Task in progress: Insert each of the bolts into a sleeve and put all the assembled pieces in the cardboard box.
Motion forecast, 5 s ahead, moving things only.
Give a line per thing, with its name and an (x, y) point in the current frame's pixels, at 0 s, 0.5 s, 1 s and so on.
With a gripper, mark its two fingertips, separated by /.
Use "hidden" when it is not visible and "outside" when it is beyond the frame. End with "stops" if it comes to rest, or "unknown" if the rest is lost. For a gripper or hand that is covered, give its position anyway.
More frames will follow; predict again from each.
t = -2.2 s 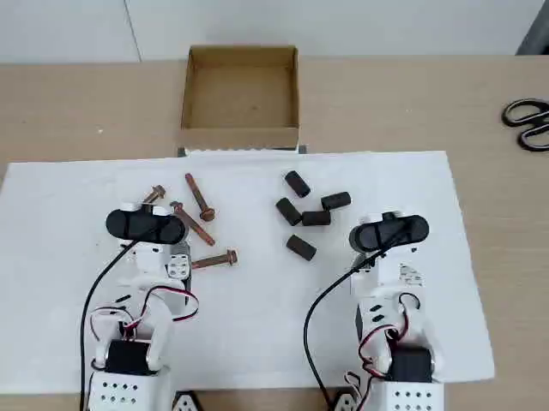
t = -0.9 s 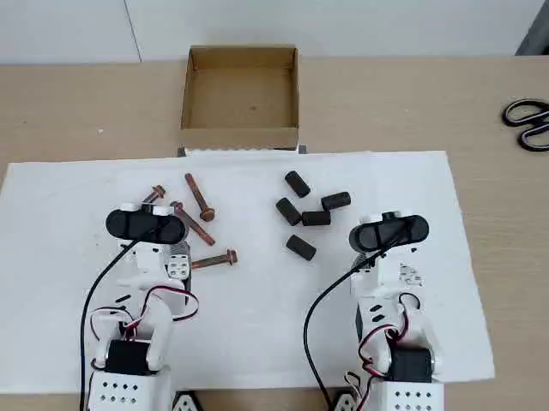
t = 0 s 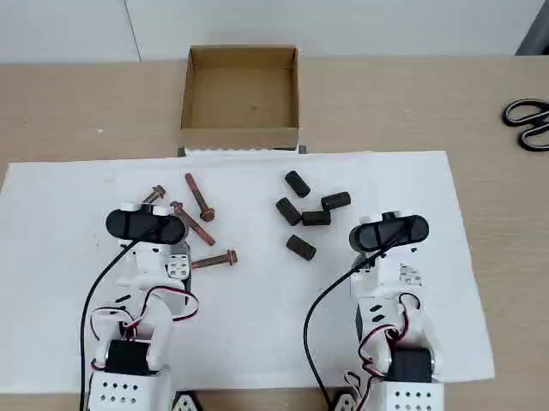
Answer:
left gripper: (165, 228)/(172, 229) (175, 229)/(182, 230) (177, 230)/(184, 231) (180, 231)/(187, 232) (182, 233)/(189, 235) (182, 233)/(189, 235) (182, 233)/(189, 235) (182, 233)/(189, 235) (181, 232)/(187, 234) (174, 229)/(181, 231) (164, 208)/(171, 209)
right gripper: (365, 240)/(372, 238) (365, 240)/(372, 238) (366, 214)/(374, 212) (367, 188)/(377, 186) (317, 193)/(335, 183) (303, 191)/(322, 180) (290, 189)/(311, 177) (289, 190)/(307, 179) (297, 187)/(312, 178) (333, 171)/(349, 162) (360, 176)/(376, 168)

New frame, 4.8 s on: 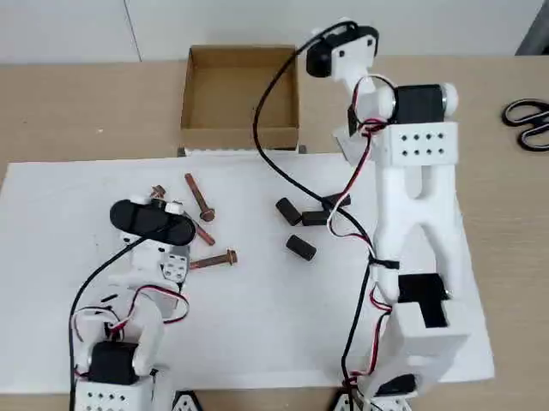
rusty flange bolt: (142, 206) hidden (142, 206) (142, 206) (142, 206) (142, 206) (142, 205) (143, 204) (153, 214) (169, 230) (183, 252)
left gripper: (170, 228)/(177, 229) (155, 177)/(163, 178) (148, 190)/(158, 199) (139, 188)/(151, 200) (139, 189)/(153, 202) (143, 191)/(155, 203) (147, 193)/(154, 201) (149, 187)/(158, 195) (156, 197)/(168, 203) (166, 218)/(181, 221) (172, 239)/(190, 237)
right gripper: (355, 162)/(371, 153) (368, 197)/(384, 191) (411, 230)/(428, 230) (417, 235)/(434, 237) (419, 236)/(436, 238) (419, 236)/(436, 238) (411, 235)/(428, 235) (410, 234)/(428, 233) (391, 233)/(408, 231) (359, 233)/(376, 227) (311, 249)/(327, 239)

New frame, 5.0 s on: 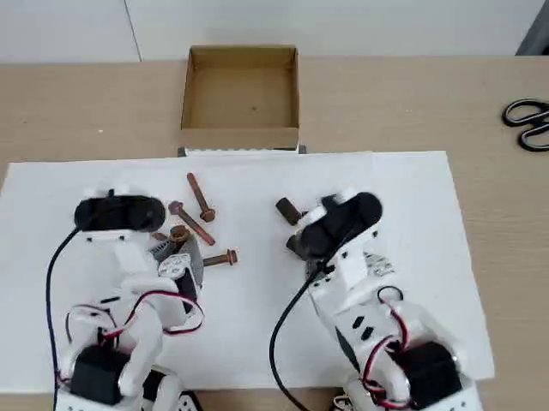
black cylindrical sleeve: hidden (285, 264) (267, 270) (266, 267) (266, 265) (266, 266) (266, 267) (265, 268) (262, 266) (264, 267) hidden
rusty flange bolt: (183, 252) (188, 234) (196, 223) (223, 236) (234, 241) (237, 241) (241, 241) (243, 241) (244, 241) (253, 259) (259, 271)
left gripper: (172, 239)/(190, 237) (166, 219)/(184, 213) (175, 212)/(196, 201) (199, 223)/(218, 213) (209, 227)/(228, 218) (213, 227)/(232, 218) (218, 226)/(237, 218) (220, 225)/(239, 216) (221, 224)/(241, 216) (231, 244)/(251, 236) (235, 254)/(259, 253)
right gripper: (311, 249)/(327, 239) (279, 271)/(293, 258) (261, 277)/(274, 263) (260, 274)/(273, 260) (260, 273)/(273, 259) (260, 274)/(274, 259) (260, 275)/(274, 260) (259, 276)/(273, 261) (256, 274)/(270, 259) stops

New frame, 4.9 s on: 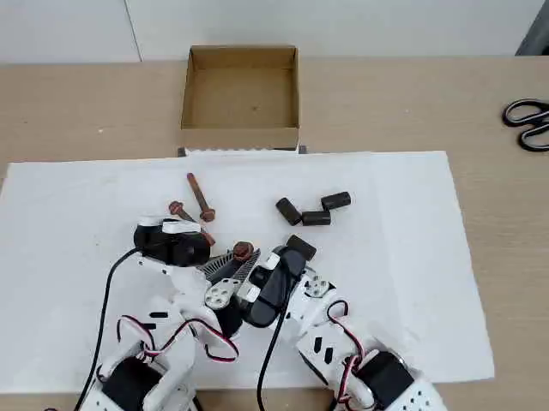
black cylindrical sleeve: hidden hidden (263, 269) (271, 261) (302, 222) hidden hidden hidden hidden hidden (280, 107)
rusty flange bolt: (258, 271) (264, 272) (266, 273) (274, 266) (304, 227) hidden hidden hidden hidden hidden (278, 104)
left gripper: (235, 254)/(258, 250) (235, 254)/(264, 266) (237, 251)/(266, 275) (200, 233)/(214, 238) (172, 227)/(180, 227) stops
right gripper: (253, 277)/(267, 262) (256, 275)/(270, 261) (256, 276)/(270, 262) (265, 268)/(279, 255) (293, 229)/(311, 216) (311, 120)/(329, 112) (282, 85)/(297, 78) (266, 109)/(280, 101) (260, 110)/(284, 97) (272, 152)/(295, 140) (280, 191)/(302, 180)

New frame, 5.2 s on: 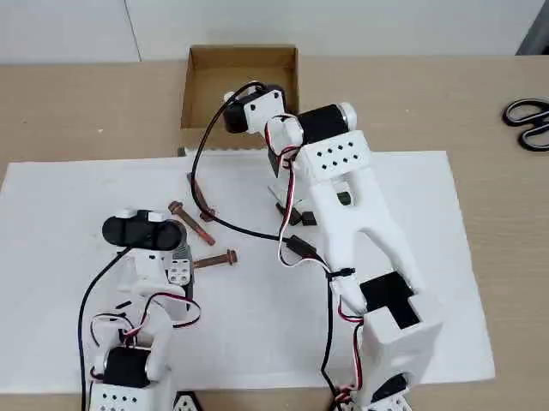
black cylindrical sleeve: (288, 212) (288, 212) (288, 212) (289, 211) hidden hidden (414, 258) (425, 286) (428, 291) stops
left gripper: (172, 229)/(179, 229) (172, 229)/(179, 229) (172, 229)/(179, 229) (172, 229)/(179, 229) (174, 230)/(182, 232) (180, 230)/(188, 232) (187, 228)/(194, 231) (198, 264)/(202, 278) (197, 251)/(202, 267) (204, 250)/(208, 268) (211, 252)/(215, 270)
right gripper: (282, 206)/(304, 196) (279, 212)/(302, 201) (280, 215)/(299, 204) (282, 215)/(296, 206) (306, 194)/(321, 185) (350, 205)/(367, 200) (397, 248)/(414, 248) (417, 283)/(435, 287) (420, 288)/(438, 293) stops

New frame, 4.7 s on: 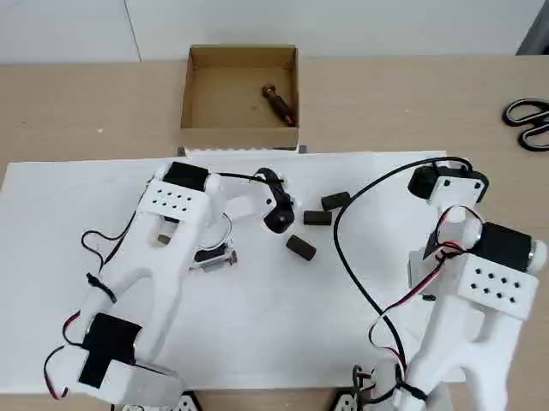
black cylindrical sleeve: (429, 292) (429, 292) (429, 292) (429, 292) hidden hidden (382, 257) hidden hidden hidden (274, 261)
rusty flange bolt: (208, 261) (208, 261) (208, 261) (207, 261) hidden hidden (201, 230) (201, 223) (209, 228) (225, 231) (241, 233)
left gripper: (208, 252)/(213, 270) (213, 252)/(217, 270) (216, 254)/(219, 267) (218, 254)/(220, 264) (219, 241)/(224, 251) (213, 226)/(222, 235) (200, 214)/(214, 218) (191, 208)/(209, 206) (191, 215)/(210, 209) (202, 221)/(223, 212) (219, 226)/(239, 215)
right gripper: (420, 289)/(438, 294) (420, 289)/(438, 294) (420, 289)/(438, 294) (420, 289)/(438, 294) (416, 278)/(434, 281) (394, 267)/(412, 265) (374, 258)/(392, 253) (358, 254)/(375, 248) (319, 259)/(335, 250) (287, 264)/(302, 252) (268, 269)/(282, 255)

